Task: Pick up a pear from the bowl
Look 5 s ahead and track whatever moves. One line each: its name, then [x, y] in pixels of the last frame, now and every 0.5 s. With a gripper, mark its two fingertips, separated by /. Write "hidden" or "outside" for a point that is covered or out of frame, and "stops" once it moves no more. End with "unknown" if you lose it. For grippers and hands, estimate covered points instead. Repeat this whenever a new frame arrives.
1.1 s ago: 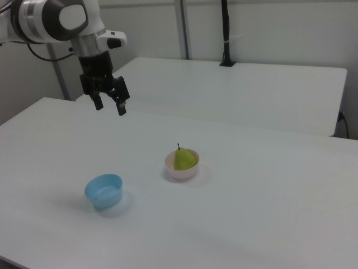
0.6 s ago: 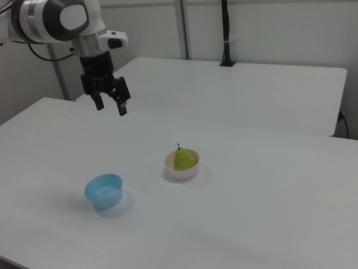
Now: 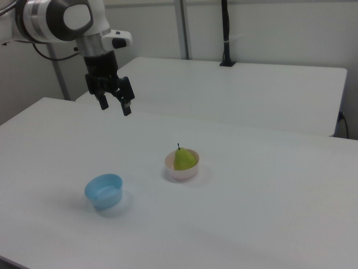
green pear: [184, 160] [184, 160] [184, 160] [184, 160] [184, 160] [184, 160] [184, 160] [184, 160] [190, 156] [199, 151] [208, 146]
gripper: [127, 114]/[107, 109] [152, 116]/[131, 111] [177, 128]/[156, 123] [191, 142]/[170, 137] [192, 153]/[173, 147] [191, 157]/[173, 153] [192, 161]/[175, 158] [192, 162]/[177, 159] [193, 151]/[178, 148] [192, 136]/[177, 134] [215, 146]/[199, 143]

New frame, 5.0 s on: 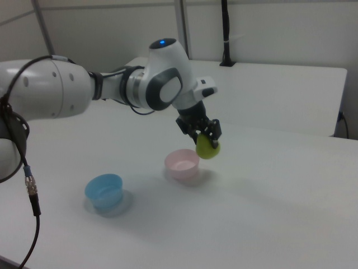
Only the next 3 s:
green pear: [208, 146] [216, 153] [224, 159] [232, 166] stops
gripper: [215, 146]/[199, 143] [232, 160]/[216, 157] [239, 167]/[223, 164] [242, 156]/[220, 152] [201, 131]/[180, 127] [154, 113]/[131, 110] [126, 109]/[106, 105]

